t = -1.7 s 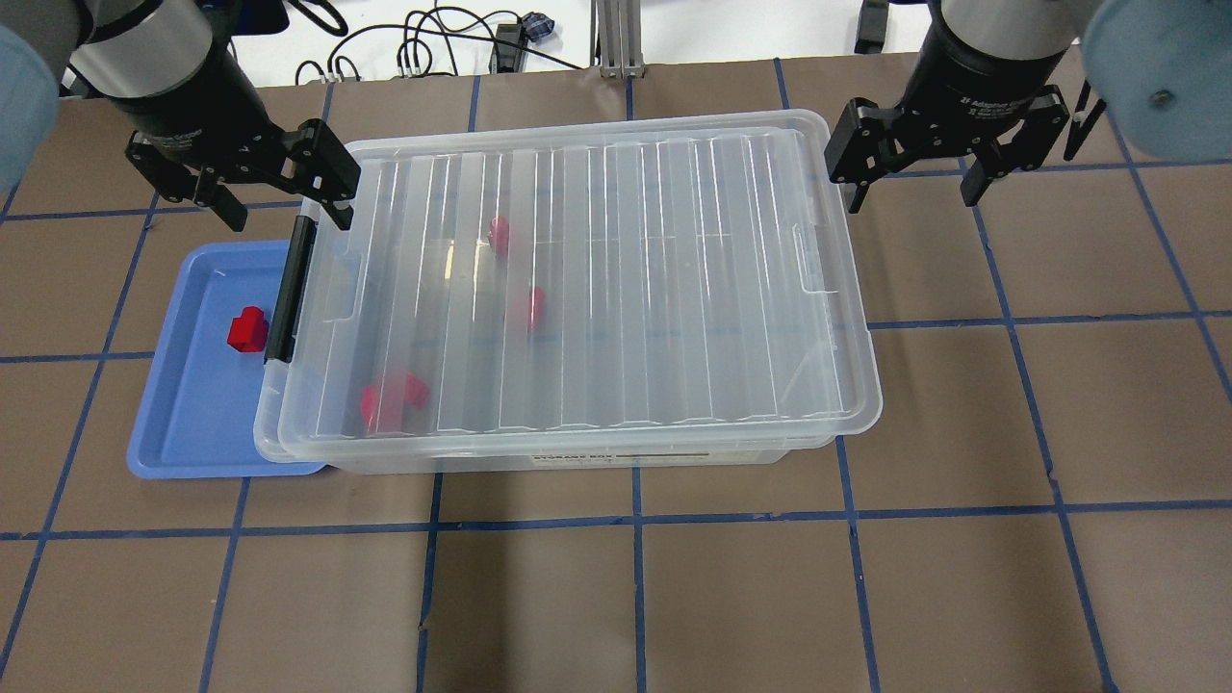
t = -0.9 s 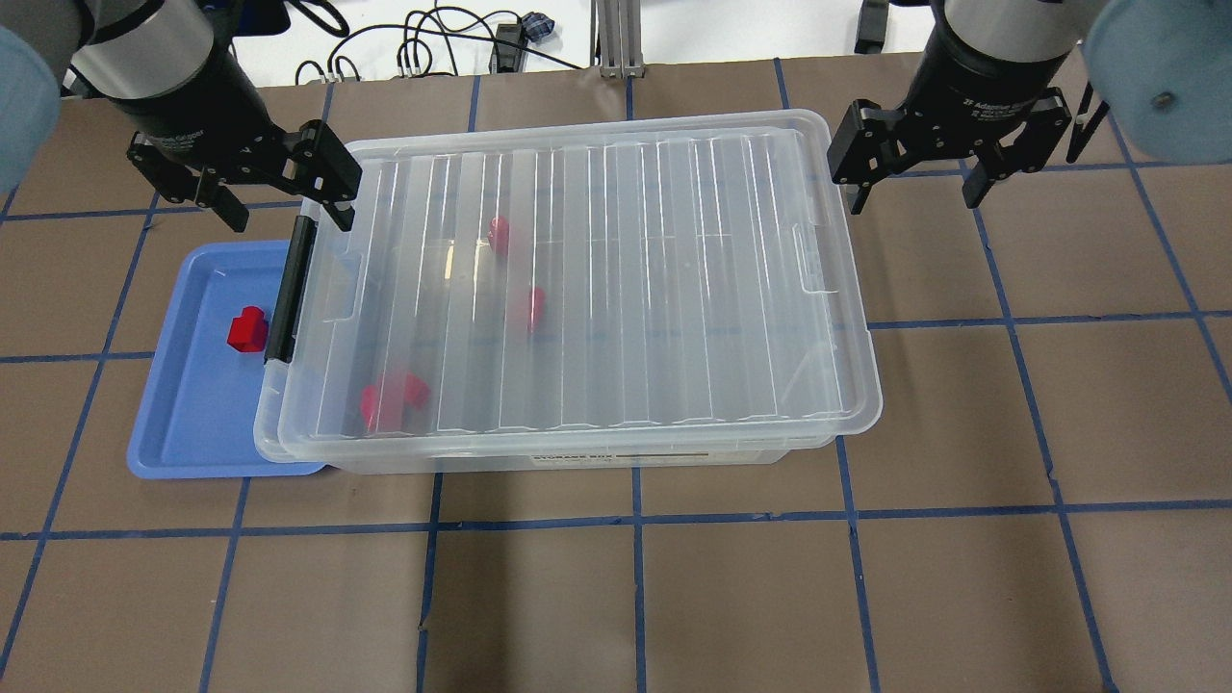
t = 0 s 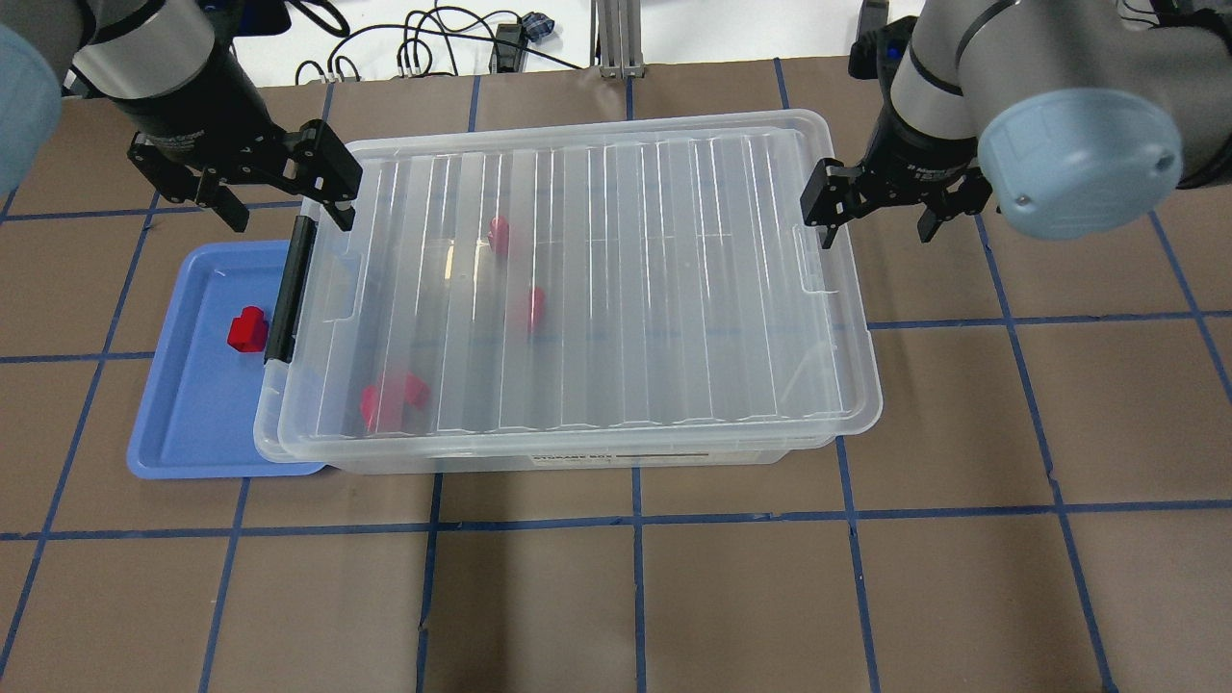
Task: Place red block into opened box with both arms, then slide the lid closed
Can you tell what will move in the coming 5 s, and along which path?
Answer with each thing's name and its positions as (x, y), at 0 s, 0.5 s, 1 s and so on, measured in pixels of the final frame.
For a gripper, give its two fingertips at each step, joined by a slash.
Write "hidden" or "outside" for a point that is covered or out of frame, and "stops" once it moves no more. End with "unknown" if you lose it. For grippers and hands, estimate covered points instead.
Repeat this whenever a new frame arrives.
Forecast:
clear plastic lid: (578, 285) (578, 285) (600, 285) (646, 284) (693, 283) (732, 282) (750, 281) stops
robot's left gripper: (250, 224)/(347, 223) (242, 221)/(340, 220) (221, 216)/(321, 220) (238, 215)/(337, 216) (246, 202)/(343, 204) (254, 174)/(351, 176) (251, 179)/(343, 174) (201, 200)/(280, 192) (167, 249)/(231, 246) (194, 313)/(251, 314) (212, 329)/(267, 330)
robot's right gripper: (831, 238)/(922, 234) (828, 266)/(911, 259) (854, 266)/(938, 252) (916, 265)/(1003, 249) (960, 269)/(1049, 254) (999, 269)/(1091, 258) (1019, 271)/(1113, 262) (989, 227)/(1087, 222) (885, 187)/(989, 178) (858, 206)/(961, 198) (861, 202)/(966, 200)

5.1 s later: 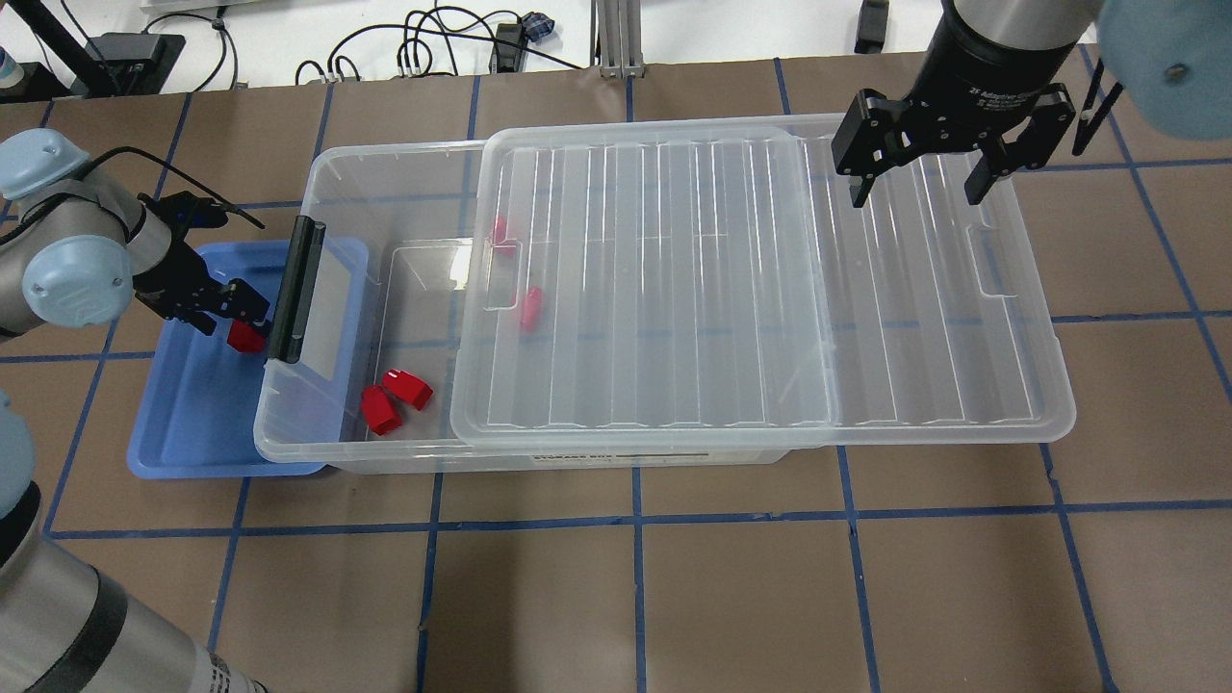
red block: (246, 329) (237, 322) (213, 263) (250, 230) (337, 243) (372, 263) (391, 285) (399, 297) (406, 309) (413, 321) (420, 331)
robot's left gripper: (213, 329)/(267, 331) (226, 328)/(249, 329) (175, 279)/(199, 281) (237, 213)/(267, 213) (330, 237)/(361, 237) (357, 258)/(386, 257) (378, 281)/(405, 280) (387, 295)/(413, 294) (393, 301)/(419, 300) (400, 312)/(425, 311) (381, 294)/(435, 289)

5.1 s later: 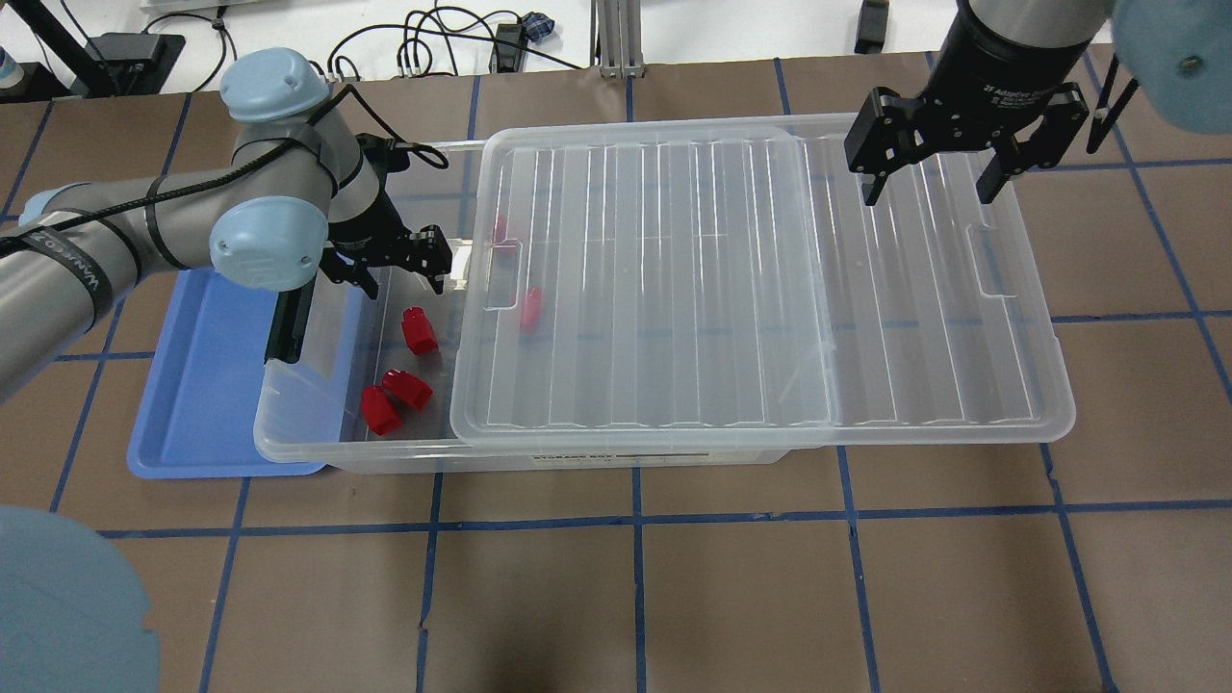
clear plastic lid: (751, 281) (751, 281) (751, 281) (751, 281) (751, 281) (747, 281) (685, 283) (622, 284) (599, 285) (588, 285) (577, 285)
robot's left gripper: (374, 286)/(436, 280) (358, 247)/(433, 239) (307, 205)/(396, 198) (256, 185)/(357, 181) (270, 208)/(370, 204) stops
robot's right gripper: (875, 198)/(980, 198) (958, 177)/(1064, 180) (1136, 216)/outside (1181, 273)/outside (1132, 313)/(1215, 307) (1065, 306)/(1146, 299) (1004, 300)/(1086, 296) (919, 301)/(1000, 295) (866, 301)/(947, 294) (870, 252)/(958, 242) (857, 197)/(960, 184)

